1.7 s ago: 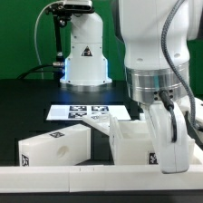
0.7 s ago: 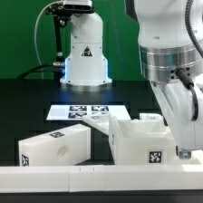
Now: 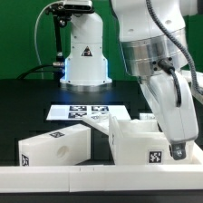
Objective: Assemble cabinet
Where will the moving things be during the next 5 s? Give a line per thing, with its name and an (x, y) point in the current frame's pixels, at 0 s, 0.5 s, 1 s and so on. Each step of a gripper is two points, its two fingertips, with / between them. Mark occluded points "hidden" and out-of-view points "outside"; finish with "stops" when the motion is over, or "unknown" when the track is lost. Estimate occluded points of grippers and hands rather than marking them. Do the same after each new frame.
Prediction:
white cabinet body: (149, 143) (149, 143) (150, 144) (154, 144) (155, 146) (155, 147) stops
gripper: (165, 132)/(178, 154) (167, 135)/(178, 152) (171, 141)/(174, 145) (179, 144)/(180, 146) (180, 145)/(182, 147) (178, 142)/(185, 152) (166, 122)/(182, 144) (165, 104)/(179, 124) (156, 103)/(158, 118) (157, 101)/(159, 116) (165, 92)/(176, 111)

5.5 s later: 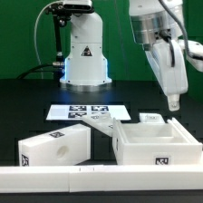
white cabinet door with handle: (154, 124) (154, 124) (154, 124) (154, 124) (154, 124) (154, 124) (153, 121) (149, 113) (146, 108) (150, 108) (147, 109)
gripper: (166, 92)/(175, 109) (162, 94)/(169, 106) (153, 100)/(158, 111) (152, 107)/(156, 119) (151, 114)/(156, 127) (152, 116)/(155, 125) (153, 120)/(154, 121) (146, 103)/(147, 104) (145, 104)/(145, 105) (150, 103)/(150, 104) (147, 105)/(147, 106)

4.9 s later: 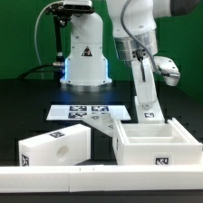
white cabinet door with handle: (148, 110) (144, 106) (145, 105) (144, 105) (146, 106) (151, 106) (152, 106) (150, 107) (151, 109) (152, 110) (153, 110)
gripper: (148, 105)/(148, 106) (142, 101)/(142, 102) (143, 100)/(143, 100) (140, 100)/(141, 101) (145, 99)/(145, 100) (148, 103)/(149, 104) (150, 100)/(151, 101) (147, 101)/(148, 102) (148, 103)/(148, 104) (151, 103)/(151, 104) (151, 104)/(152, 105)

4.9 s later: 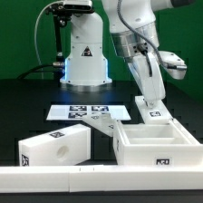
white cabinet door with handle: (153, 110) (152, 109) (150, 109) (144, 107) (140, 99) (137, 94) (128, 90) (127, 90) (130, 93) (137, 95) (144, 98)
gripper: (151, 104)/(152, 105) (152, 103)/(153, 104) (153, 102)/(154, 103) (141, 104)/(141, 105) (137, 92)/(137, 93) (137, 90)/(137, 91) (122, 82)/(122, 83) (123, 85)/(123, 87) (128, 87)/(129, 88) (141, 91)/(142, 92) (149, 93)/(149, 94)

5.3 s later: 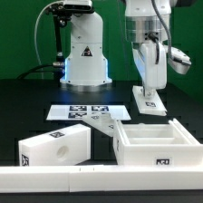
white cabinet door with handle: (149, 100) (150, 102) (150, 104) (151, 106) (153, 109) (153, 110) (152, 109) (152, 109) (152, 109) (154, 112) (156, 115)
gripper: (149, 95)/(149, 96) (148, 96)/(148, 97) (149, 97)/(150, 98) (150, 101)/(151, 102) (154, 104)/(155, 105) (153, 105)/(153, 106) (152, 104)/(153, 104) (151, 104)/(152, 105) (150, 103)/(151, 104) (153, 106)/(153, 107) (155, 110)/(156, 111)

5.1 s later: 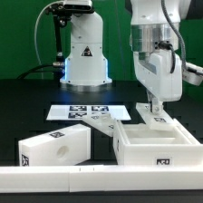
white cabinet door with handle: (156, 116) (164, 125) (168, 130) (169, 132) (170, 134) stops
gripper: (155, 110)/(156, 111) (161, 117)/(162, 118) (167, 124)/(168, 125) (168, 127)/(170, 128) (168, 128)/(170, 129) (169, 119)/(175, 122) (164, 82)/(178, 84) (164, 83)/(178, 86) (137, 81)/(159, 83) (126, 86)/(151, 89) (117, 94)/(139, 101)

